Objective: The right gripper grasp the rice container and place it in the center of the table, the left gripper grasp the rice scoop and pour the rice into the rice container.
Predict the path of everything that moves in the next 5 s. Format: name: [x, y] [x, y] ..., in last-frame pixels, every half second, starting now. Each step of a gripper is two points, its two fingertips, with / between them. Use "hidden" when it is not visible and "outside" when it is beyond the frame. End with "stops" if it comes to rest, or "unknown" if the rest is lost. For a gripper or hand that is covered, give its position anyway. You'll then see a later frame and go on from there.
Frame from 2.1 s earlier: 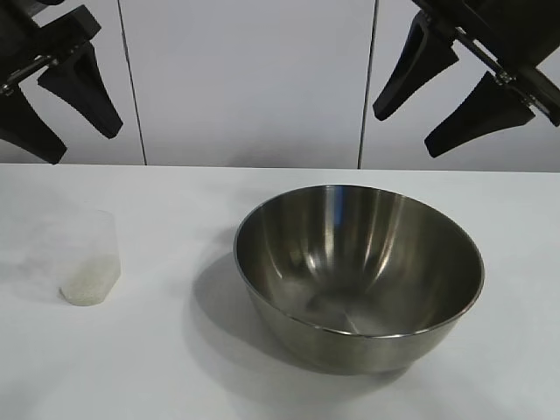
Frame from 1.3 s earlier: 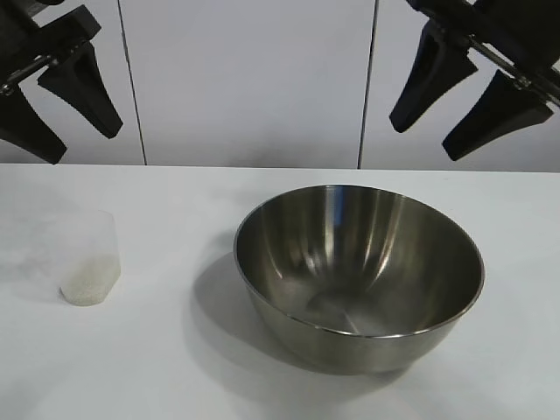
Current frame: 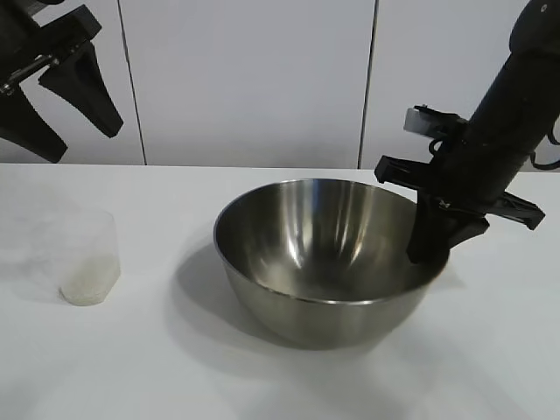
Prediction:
stainless steel bowl: [331, 262] [269, 225] [252, 239] [235, 253] [228, 261] stops
right gripper: [416, 258]/[431, 257] [366, 244]/[376, 245] [349, 253]/[358, 256] [332, 263]/[341, 266] [293, 247]/[355, 267] [306, 143]/[369, 155] [504, 40]/[544, 45] outside outside outside outside

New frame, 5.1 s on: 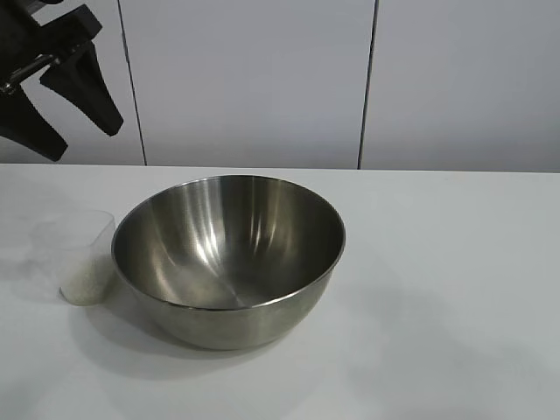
left gripper: [115, 131]/[59, 157] [115, 130]/[59, 157] [115, 130]/[59, 157] [108, 101]/[55, 118] [104, 84]/[53, 95] outside [49, 136]/[46, 147] [37, 179]/[32, 189] [41, 222]/[36, 234] [23, 236]/[20, 248] [24, 261]/[9, 290]

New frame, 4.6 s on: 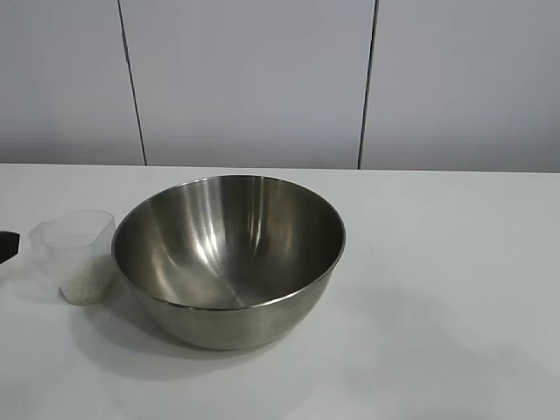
clear plastic rice scoop: [80, 256] [80, 256] [80, 256] [80, 256] [64, 256] [53, 191] [130, 143] [176, 119] [181, 124] [180, 114] [104, 54]
left gripper: [18, 237]/[16, 249] [25, 267]/[7, 300] [42, 259]/[23, 294] [51, 242]/[34, 279] [37, 235]/[35, 274] [23, 168]/[27, 216] [112, 100]/[87, 190] [186, 58]/[115, 181] [216, 53]/[140, 165] [222, 52]/[144, 158] [117, 9]/[100, 106]

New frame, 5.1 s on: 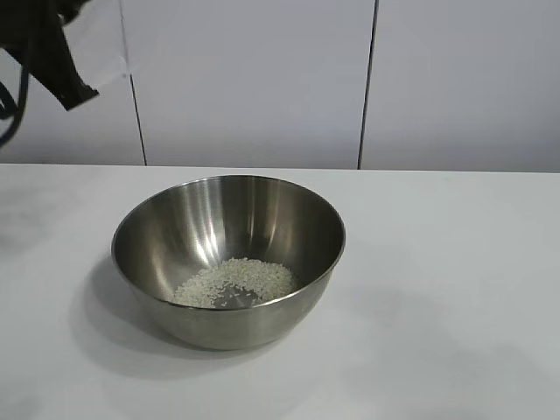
clear plastic rice scoop: [88, 43] [70, 109] [51, 175] [42, 219] [45, 236] [47, 250] stops
left gripper: [96, 0]/[91, 96] [62, 74]/[61, 143] [29, 148]/[32, 190] [12, 197]/[15, 225] [17, 216]/[14, 247] [21, 231]/[13, 263] outside outside outside outside outside

